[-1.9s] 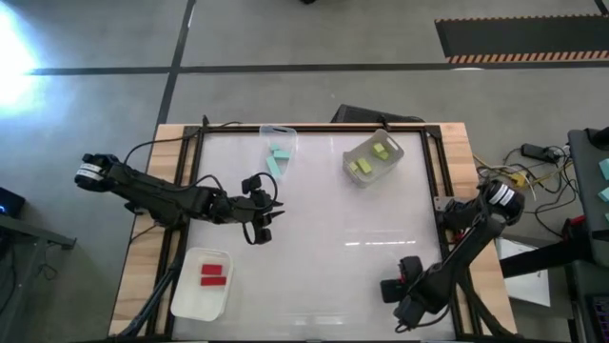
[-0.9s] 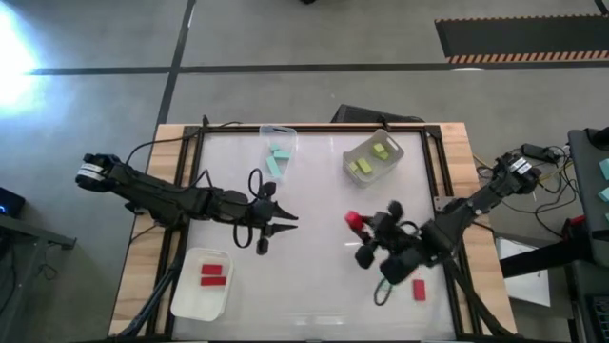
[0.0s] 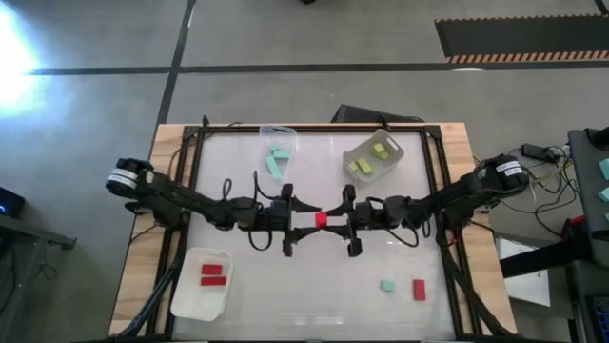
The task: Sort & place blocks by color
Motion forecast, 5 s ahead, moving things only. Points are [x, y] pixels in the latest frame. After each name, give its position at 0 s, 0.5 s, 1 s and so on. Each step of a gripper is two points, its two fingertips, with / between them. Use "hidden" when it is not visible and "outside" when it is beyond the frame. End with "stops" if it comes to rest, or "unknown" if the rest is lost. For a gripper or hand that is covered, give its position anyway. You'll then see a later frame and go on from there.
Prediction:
red block: [321, 219] [320, 219] [320, 218] [273, 233] [226, 248] hidden hidden hidden [210, 296] stops
robot's left gripper: [320, 210]/[320, 227] [323, 213]/[324, 223] [323, 214]/[324, 222] [313, 217]/[314, 225] [237, 236]/[242, 241] [208, 282]/[204, 290] [218, 287]/[214, 298] [218, 287]/[213, 301] [260, 250]/[259, 254] [283, 232]/[283, 233] [281, 197]/[281, 197]
robot's right gripper: [320, 225]/[319, 217] [319, 225]/[318, 217] [319, 230]/[318, 216] [333, 221]/[334, 203] [334, 217]/[335, 201] [332, 218]/[333, 203] [332, 218]/[333, 203] [332, 220]/[334, 205] [342, 224]/[345, 211] [363, 240]/[369, 231] [387, 284]/[396, 277]

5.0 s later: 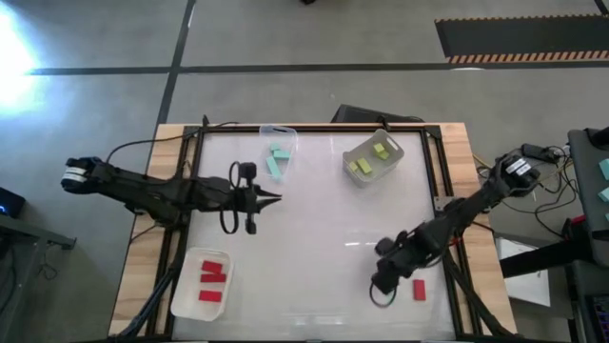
small teal block: hidden hidden hidden hidden hidden hidden [295, 154] [291, 149] [285, 142] hidden hidden
robot's left gripper: [281, 197]/[281, 197] [280, 194]/[280, 195] [280, 194]/[280, 195] [280, 194]/[280, 195] [280, 195]/[280, 196] [280, 197]/[280, 198] [280, 197]/[280, 198] [279, 199]/[279, 199] [274, 189]/[274, 190] [264, 187]/[264, 188] [262, 186]/[263, 187]
robot's right gripper: [387, 284]/[396, 277] [393, 292]/[396, 280] [390, 290]/[395, 278] [383, 290]/[390, 280] [378, 278]/[382, 272] [318, 191]/[321, 184] [290, 131]/[293, 124] [297, 161]/[300, 155] [278, 129]/[280, 123] [275, 132]/[278, 127] [277, 134]/[280, 129]

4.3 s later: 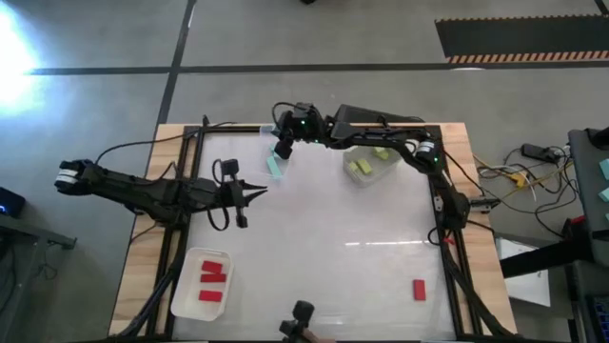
robot's left gripper: [267, 187]/[267, 188] [262, 186]/[262, 187] [262, 186]/[263, 187] [263, 186]/[263, 187] [263, 194]/[263, 195] [254, 192]/[254, 193] [260, 191]/[260, 192] [264, 189]/[264, 190] stops
robot's right gripper: [274, 129]/[277, 124] [276, 132]/[279, 127] [276, 135]/[280, 129] [276, 136]/[280, 128] [284, 167]/[286, 160] [322, 190]/[323, 184] [335, 179]/[336, 175] [373, 229]/[373, 229] [418, 267]/[421, 265] [413, 293]/[427, 286] [412, 292]/[418, 288]

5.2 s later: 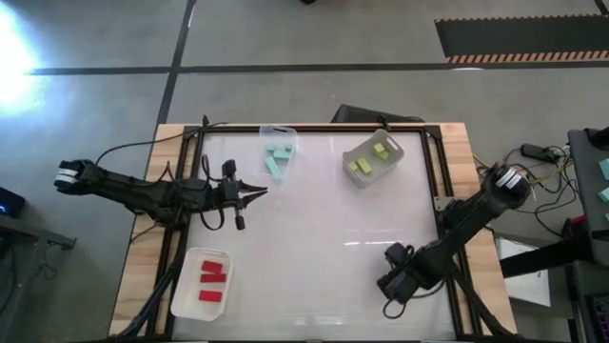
red block: hidden hidden [312, 222] [309, 221] [308, 215] [309, 214] [296, 224] [236, 266] [216, 278] hidden [205, 285]
robot's left gripper: [266, 188]/[266, 189] [282, 199]/[282, 200] [294, 211]/[294, 217] [305, 210]/[303, 227] [315, 215]/[314, 231] [314, 217]/[314, 225] [309, 213]/[310, 221] [227, 275]/[230, 281] [196, 288]/[203, 294] [200, 293]/[206, 303] [273, 260]/[272, 262]
robot's right gripper: [400, 282]/[405, 278] [343, 233]/[345, 227] [312, 225]/[312, 218] [308, 224]/[308, 216] [308, 217]/[308, 210] [308, 220]/[308, 205] [325, 219]/[325, 200] [338, 232]/[336, 215] [337, 233]/[335, 216] [337, 236]/[334, 219] [335, 218]/[334, 202]

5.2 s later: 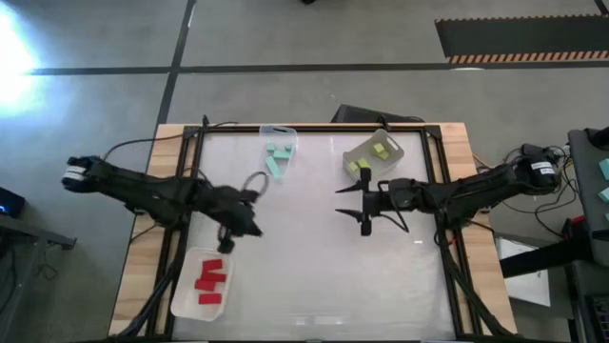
robot's left gripper: [265, 237]/[264, 237] [245, 217]/[245, 217] [242, 213]/[242, 213] [241, 211]/[241, 211] [241, 211]/[241, 211] [241, 211]/[241, 211] [242, 212]/[242, 212] [243, 213]/[243, 213] stops
robot's right gripper: [335, 209]/[335, 194] [335, 207]/[334, 192] [343, 204]/[342, 188] [359, 204]/[358, 188] [381, 203]/[380, 187] [396, 199]/[396, 182] [394, 205]/[394, 189] [393, 207]/[391, 191] [387, 212]/[385, 197] stops

